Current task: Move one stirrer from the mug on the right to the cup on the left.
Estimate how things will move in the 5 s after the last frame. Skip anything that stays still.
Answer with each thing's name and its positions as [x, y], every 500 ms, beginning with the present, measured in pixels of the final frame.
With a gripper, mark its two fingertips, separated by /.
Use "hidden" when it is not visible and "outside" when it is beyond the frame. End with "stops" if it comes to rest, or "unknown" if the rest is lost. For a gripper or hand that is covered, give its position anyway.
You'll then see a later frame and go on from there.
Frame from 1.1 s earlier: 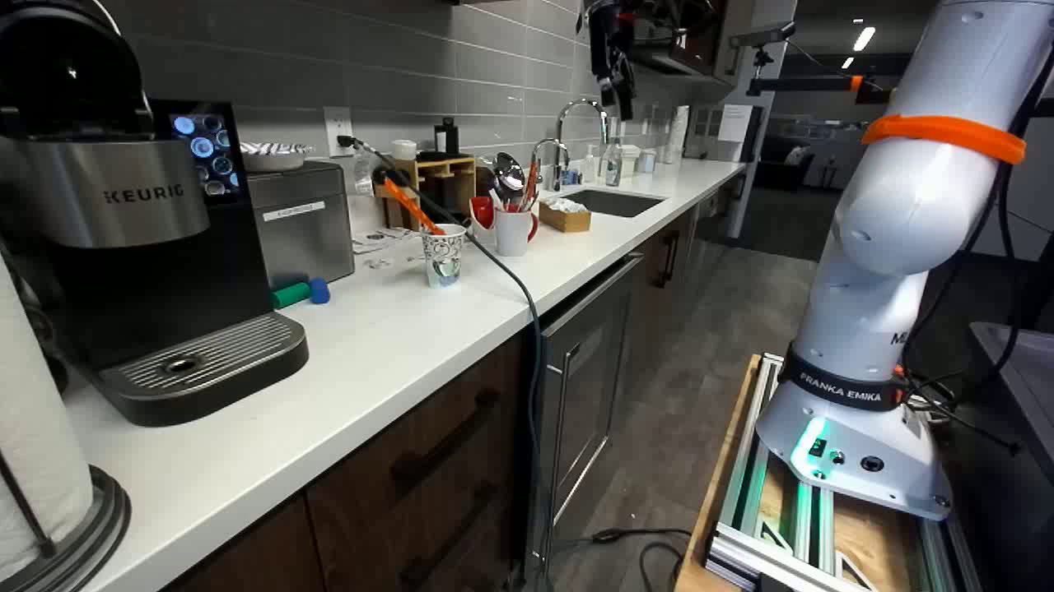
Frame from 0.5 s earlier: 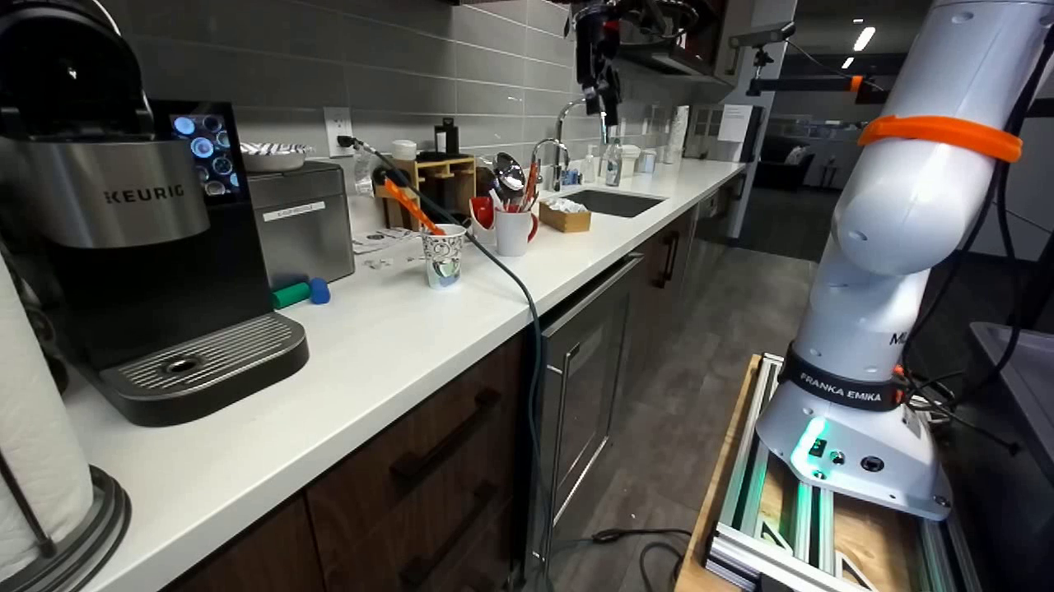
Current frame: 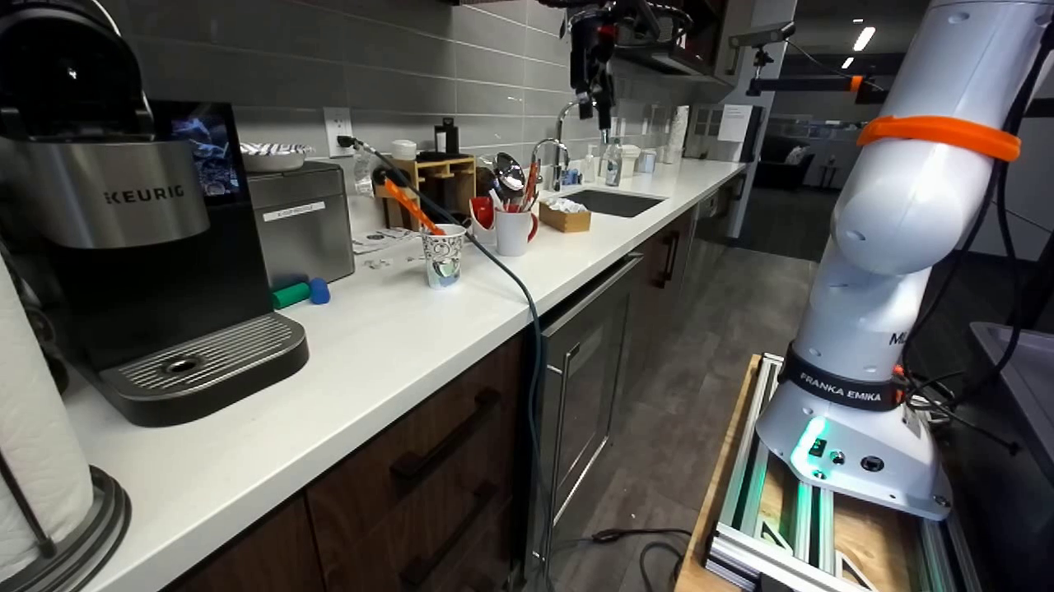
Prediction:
wooden stirrer: [520, 214] [520, 214] [520, 214] [520, 214] [520, 214] [520, 214] [520, 214] [519, 214] [519, 198] [526, 176] [500, 163]
gripper: [606, 129]/[589, 120] [565, 150]/[541, 149] [554, 184]/[524, 188] [551, 180]/[520, 184] [546, 196]/[516, 200] [537, 201]/[513, 205] [537, 210]/[525, 211] [523, 202]/[521, 202] [521, 178]/[520, 179] [541, 150]/[539, 150] [519, 134]/[519, 134]

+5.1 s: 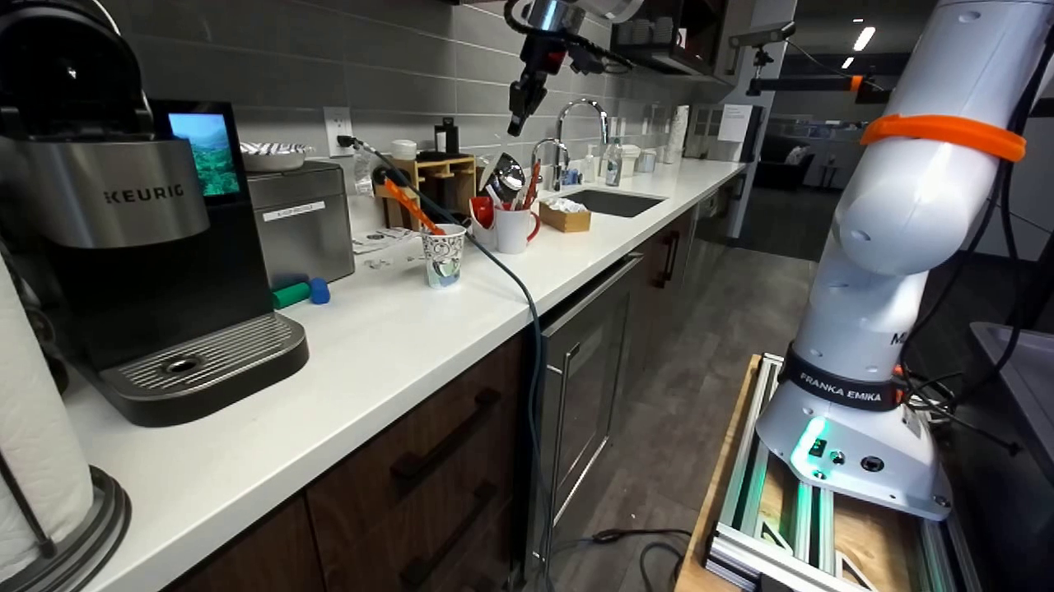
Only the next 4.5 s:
wooden stirrer: [496, 161] [479, 182] [463, 204] [452, 222] [452, 228] [454, 231] [446, 234] stops
long orange packets: [415, 211] [416, 211] [416, 211] [424, 203] [435, 200] [446, 203] [436, 206] stops
gripper: [513, 135]/[512, 135] [472, 165]/[472, 165] [472, 179]/[472, 179] [464, 199]/[463, 199] [459, 201]/[459, 202] [466, 204]/[466, 205] [456, 201]/[455, 202] [448, 208]/[448, 208] [449, 207]/[445, 213] [482, 168]/[472, 175]

